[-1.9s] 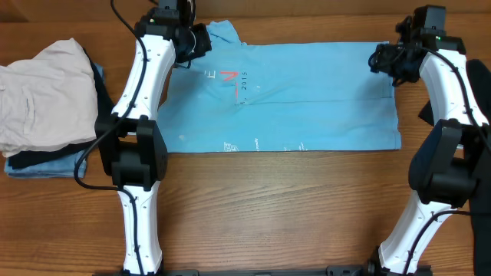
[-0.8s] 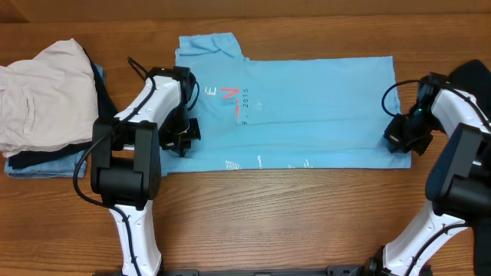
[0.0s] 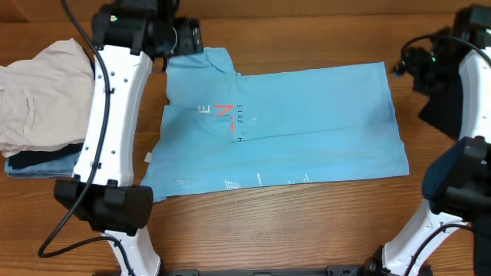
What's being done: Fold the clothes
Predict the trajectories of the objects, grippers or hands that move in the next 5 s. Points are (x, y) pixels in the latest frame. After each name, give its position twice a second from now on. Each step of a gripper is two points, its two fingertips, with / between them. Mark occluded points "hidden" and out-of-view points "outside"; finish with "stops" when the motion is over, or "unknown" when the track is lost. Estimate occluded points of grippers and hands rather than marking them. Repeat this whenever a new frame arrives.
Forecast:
light blue t-shirt: (272, 127) (272, 127) (272, 127) (272, 127) (272, 127) (272, 127) (272, 127) (272, 131) (272, 136) (272, 148) (271, 156)
robot's left gripper: (162, 48)/(196, 42) (151, 57)/(177, 51) (164, 55)/(183, 51) (170, 57)/(185, 57) (168, 56)/(185, 56) (177, 55)/(177, 55) (173, 45)/(174, 45) (182, 69)/(182, 69) (175, 75)/(175, 75) (168, 126)/(168, 126) (145, 171)/(146, 171)
robot's right gripper: (389, 73)/(412, 87) (376, 38)/(404, 44) (365, 56)/(390, 60) (365, 55)/(390, 59) (362, 68)/(386, 71) (375, 69)/(375, 69) (371, 73)/(371, 73) (393, 75)/(393, 75) (396, 98)/(396, 98) (406, 109)/(406, 109) (413, 141)/(413, 141)

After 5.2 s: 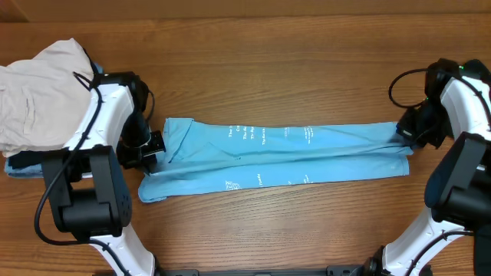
robot's left gripper: (152, 174)/(152, 174) (151, 184)/(151, 184) (146, 189)/(147, 189) (167, 137)/(179, 133) (181, 120)/(191, 117) (120, 127)/(135, 116) (112, 128)/(142, 106) stops
robot's right gripper: (409, 148)/(409, 148) (403, 155)/(404, 156) (400, 160)/(401, 161) (378, 128)/(392, 137) (288, 144)/(298, 142) (211, 157)/(217, 139) (190, 174)/(189, 168) (192, 171)/(192, 170) (196, 157)/(196, 156) (209, 144)/(212, 129) (175, 169)/(176, 168)

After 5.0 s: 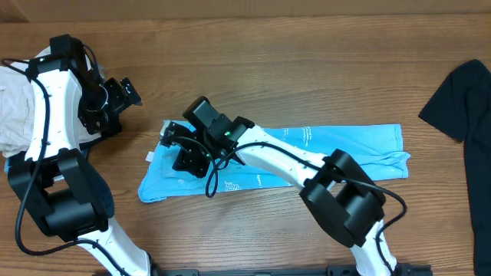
robot's right gripper: (175, 169)/(176, 168) (169, 170)/(169, 170) (277, 77)/(287, 74) (366, 147)/(376, 152) (367, 157)/(373, 165) (369, 158)/(374, 166) (368, 163)/(371, 169) (370, 160)/(371, 161) (375, 169)/(375, 170) (376, 145)/(376, 146) (389, 156)/(389, 156)

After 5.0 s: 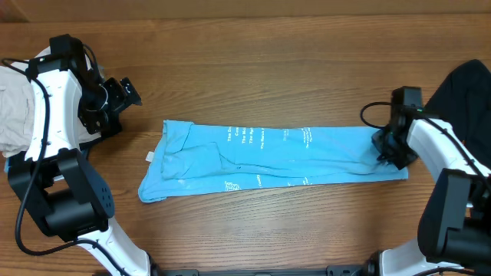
light blue t-shirt: (270, 158) (270, 158) (270, 158) (271, 158) (272, 159) (272, 159) (272, 159) (288, 150) (275, 152) (265, 154) (256, 157)
robot's right gripper: (389, 156)/(389, 156) (409, 183)/(409, 184) (349, 150)/(349, 150) (355, 180)/(355, 181) (389, 132)/(407, 139) (396, 149)/(414, 159) (385, 151)/(385, 152) (413, 118)/(414, 118) (330, 114)/(330, 114) (270, 146)/(272, 146) (282, 140)/(296, 137)

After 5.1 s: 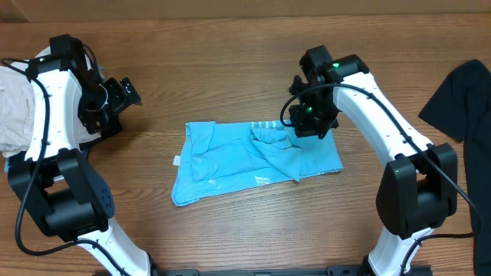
robot's right gripper: (297, 137)/(298, 137) (301, 155)/(301, 155) (273, 182)/(273, 182) (283, 140)/(284, 140) (273, 172)/(273, 172) (257, 134)/(269, 128) (256, 139)/(268, 112) (260, 145)/(260, 126) (257, 133)/(257, 132) (248, 132)/(259, 111) (259, 167)/(263, 163)

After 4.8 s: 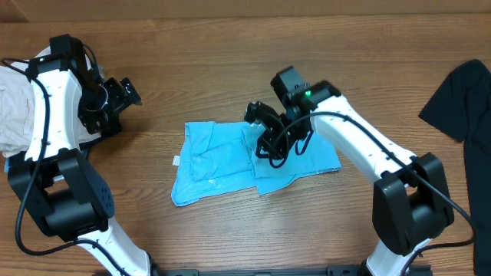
light blue t-shirt: (254, 157) (254, 157) (254, 157) (254, 157) (254, 157) (281, 146) (309, 135) (308, 135) (289, 143) (286, 145) (285, 145)
robot's right gripper: (258, 156)/(263, 150) (261, 175)/(265, 172) (251, 132)/(256, 129) (250, 120)/(256, 118) (349, 115)/(366, 117) (309, 142)/(319, 143) (363, 113)/(364, 113) (336, 109)/(338, 110) (300, 119)/(301, 119) (265, 130)/(270, 129) (268, 114)/(273, 113)

